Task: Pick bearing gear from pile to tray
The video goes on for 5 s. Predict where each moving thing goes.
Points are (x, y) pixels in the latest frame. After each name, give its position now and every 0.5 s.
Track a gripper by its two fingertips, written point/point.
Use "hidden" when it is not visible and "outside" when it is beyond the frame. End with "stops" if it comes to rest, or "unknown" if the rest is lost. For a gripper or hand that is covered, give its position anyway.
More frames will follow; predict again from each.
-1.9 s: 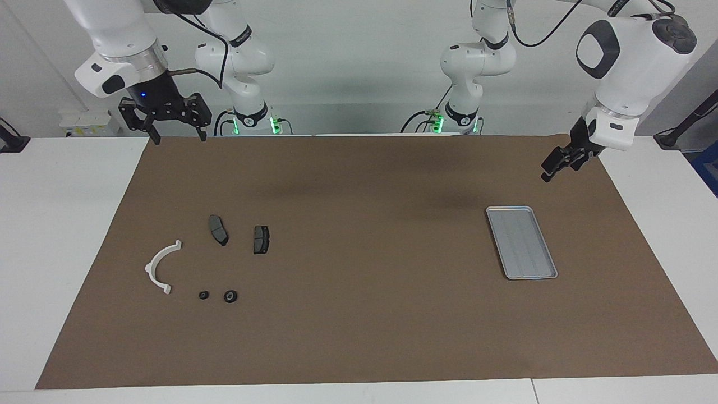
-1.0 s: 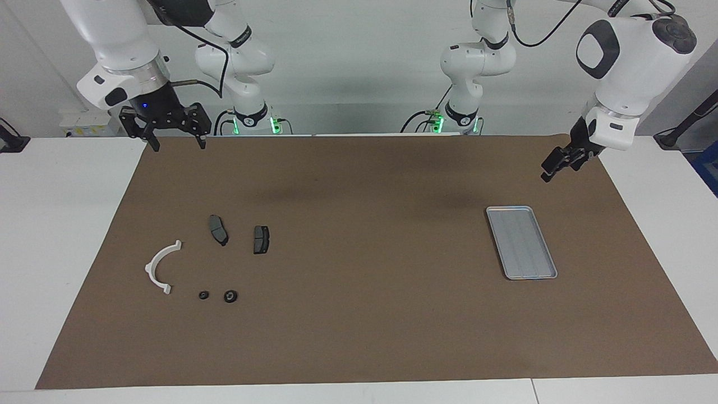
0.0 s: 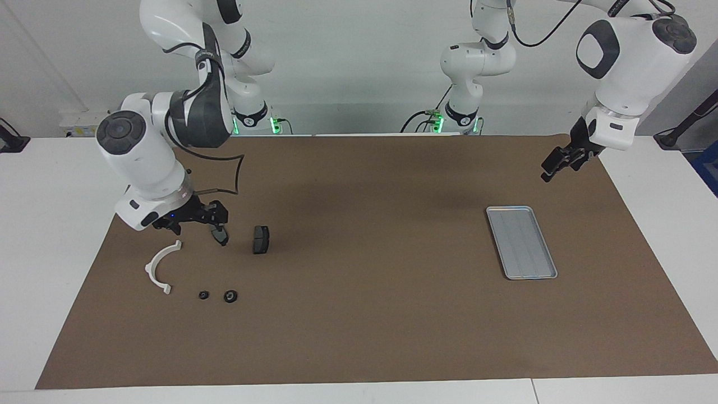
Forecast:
larger black bearing gear: (230, 296) (230, 296) (230, 296) (230, 296) (230, 296) (230, 296) (230, 296) (230, 296) (231, 297) (285, 282) (357, 256)
robot's right gripper: (180, 231)/(219, 228) (185, 262)/(222, 259) (194, 278)/(230, 273) (206, 291)/(241, 287) (214, 295)/(246, 291) (217, 298)/(245, 295) (219, 298)/(244, 296) (225, 299)/(238, 298) (225, 300)/(238, 298) (267, 284)/(280, 285) (356, 254)/(368, 257)

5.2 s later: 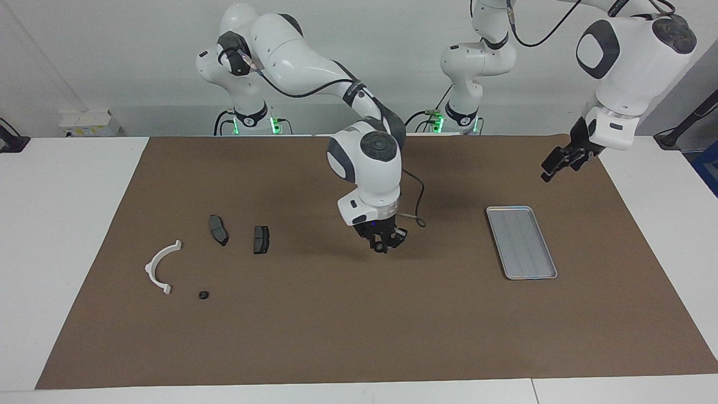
larger black bearing gear: (381, 247) (405, 240) stops
robot's left gripper: (547, 178)/(574, 167) (547, 178)/(574, 167) (547, 178)/(574, 167) (547, 178)/(574, 167) (547, 178)/(574, 167) (543, 177)/(570, 167) (494, 187)/(524, 179) (402, 216)/(427, 202) (395, 242)/(415, 228) (402, 246)/(418, 235) (401, 248)/(415, 238)
robot's right gripper: (374, 247)/(385, 251) (401, 238)/(411, 243) (403, 240)/(412, 245) (381, 239)/(407, 252) (282, 249)/(320, 252) (208, 269)/(247, 266) (189, 289)/(227, 286) (186, 299)/(223, 296) (182, 302)/(217, 300) stops

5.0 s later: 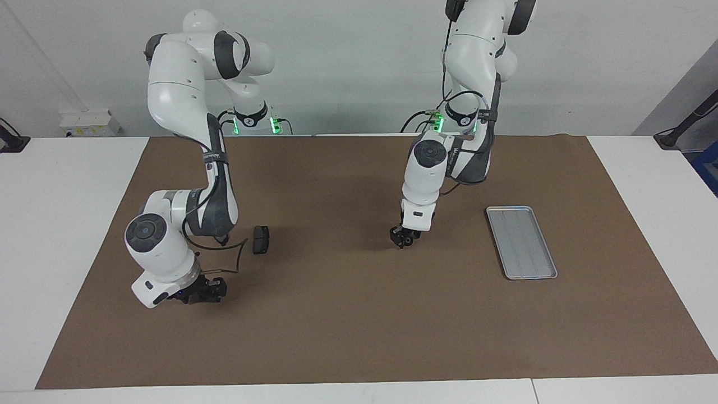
larger black bearing gear: (407, 240) (407, 240) (474, 227) (514, 223) stops
smaller black bearing gear: (203, 295) (203, 295) (203, 295) (204, 295) hidden hidden (384, 246) (397, 243) (407, 241) stops
robot's left gripper: (401, 247)/(416, 237) (405, 245)/(413, 240) (467, 233)/(478, 228) (519, 224)/(531, 223) (515, 224)/(527, 224) (508, 226)/(520, 226) (508, 226)/(519, 226) (509, 228)/(523, 228) (506, 232)/(537, 231) (501, 236)/(531, 233) (485, 239)/(514, 235)
robot's right gripper: (187, 301)/(218, 299) (190, 300)/(217, 299) (196, 300)/(215, 299) (203, 298)/(211, 297) (206, 293)/(214, 293) (271, 271)/(279, 272) (348, 251)/(356, 254) (398, 237)/(404, 240) (401, 243)/(407, 246) (399, 243)/(409, 249) (380, 238)/(408, 252)

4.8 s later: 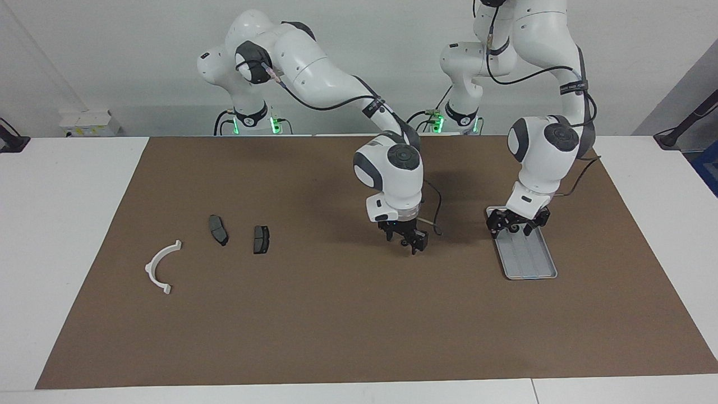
smaller black bearing gear: (405, 242) (405, 242) (405, 242) (405, 242) (405, 242) (404, 243) (424, 247) (516, 239) (523, 247) stops
robot's left gripper: (495, 237)/(524, 234) (457, 246)/(484, 241) (391, 251)/(418, 245) (393, 250)/(417, 244) (395, 249)/(415, 244) (400, 247)/(412, 244) (421, 248)/(428, 246) (527, 237)/(535, 236) (520, 249)/(527, 248) stops
robot's right gripper: (390, 241)/(413, 253) (337, 228)/(372, 237) (211, 210)/(255, 208) (166, 184)/(211, 181) (167, 161)/(211, 158) (160, 146)/(203, 144) stops

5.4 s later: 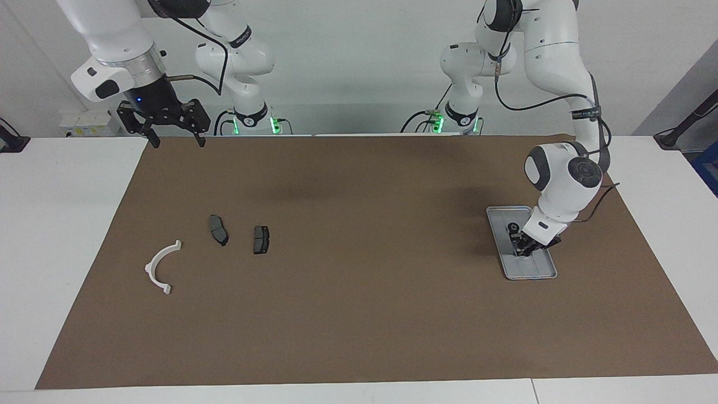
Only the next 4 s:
robot's left gripper: (520, 253)/(528, 253) (517, 248)/(547, 247) (542, 207)/(575, 205) (546, 179)/(580, 178) (548, 179)/(581, 176) (544, 175)/(577, 172) (545, 174)/(579, 172) (546, 169)/(581, 166) (540, 169)/(575, 166)

